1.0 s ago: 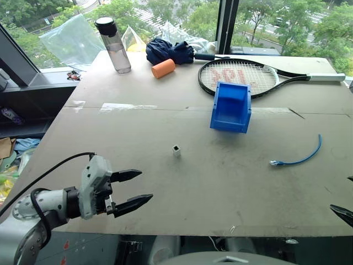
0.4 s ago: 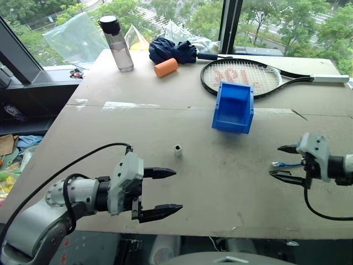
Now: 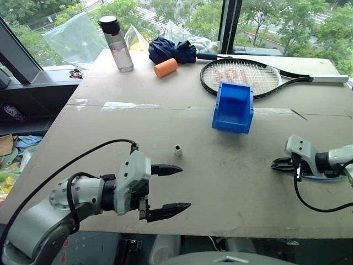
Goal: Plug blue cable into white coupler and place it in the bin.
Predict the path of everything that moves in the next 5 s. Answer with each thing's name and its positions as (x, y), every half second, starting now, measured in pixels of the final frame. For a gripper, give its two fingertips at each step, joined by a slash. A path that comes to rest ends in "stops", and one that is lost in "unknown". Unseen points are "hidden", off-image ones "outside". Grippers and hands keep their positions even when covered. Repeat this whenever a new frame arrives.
blue cable: (309, 176) hidden (250, 163) (247, 152) (245, 139) (242, 126) (244, 128) (249, 131) (253, 134) (269, 134) (273, 134)
left gripper: (183, 169)/(191, 204) (186, 163)/(196, 194) (210, 147)/(216, 172) (215, 153)/(219, 171) (219, 155)/(222, 166) (223, 157)/(224, 160) (223, 156)/(225, 159) (222, 155)/(224, 158) (222, 153)/(224, 158) (184, 136)/(194, 153) (174, 140)/(183, 154)
right gripper: (272, 162)/(271, 167) (216, 153)/(215, 161) (266, 179)/(258, 198) (262, 175)/(255, 188) (247, 161)/(242, 169) (231, 147)/(229, 150) (227, 151)/(227, 155) (225, 148)/(225, 154) (223, 146)/(224, 153) (238, 142)/(239, 149) (241, 142)/(243, 148)

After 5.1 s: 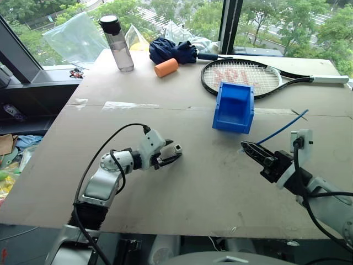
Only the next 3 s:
blue cable: (274, 134) (251, 127) (224, 120) (215, 121) (205, 120) (214, 109) (234, 92)
white coupler: (176, 151) (191, 152) (204, 160) (202, 161) (201, 162) (209, 147) (224, 122)
left gripper: (174, 141)/(182, 154) (191, 150)/(194, 158) (205, 158)/(206, 166) (203, 158)/(205, 166) (202, 158)/(203, 166) (195, 147)/(200, 157) (184, 129)/(194, 142)
right gripper: (241, 142)/(243, 149) (222, 147)/(221, 152) (205, 148)/(203, 153) (201, 149)/(199, 155) (198, 150)/(197, 157) (208, 132)/(207, 137) (226, 101)/(224, 104)

